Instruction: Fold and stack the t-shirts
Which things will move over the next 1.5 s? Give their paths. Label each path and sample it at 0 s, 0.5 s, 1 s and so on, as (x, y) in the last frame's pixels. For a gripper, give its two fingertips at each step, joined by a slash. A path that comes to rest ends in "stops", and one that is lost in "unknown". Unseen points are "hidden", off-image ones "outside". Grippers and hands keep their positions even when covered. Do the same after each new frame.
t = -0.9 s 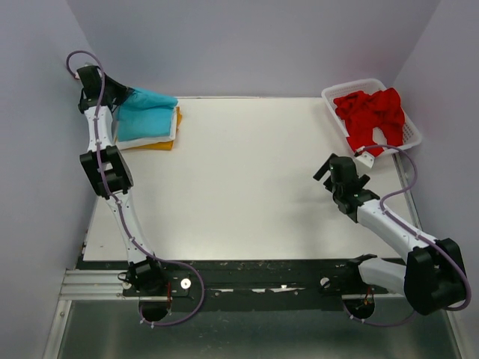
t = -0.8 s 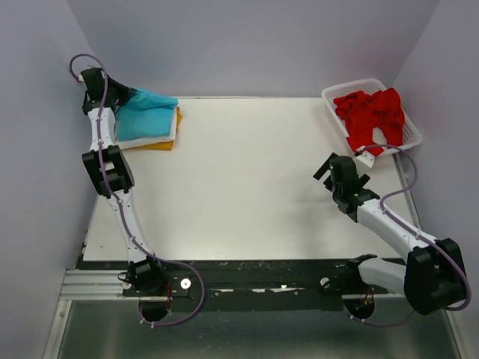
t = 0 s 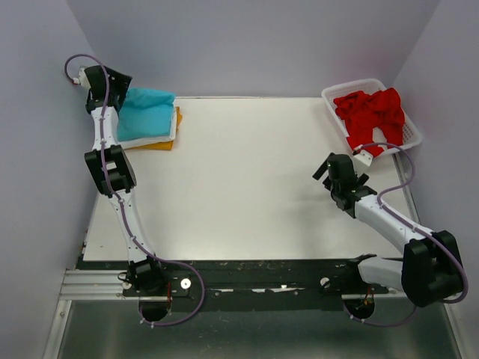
robot's left gripper: (120, 96)/(126, 78) (115, 84)/(127, 63) (162, 123)/(182, 109) (176, 191)/(199, 183)

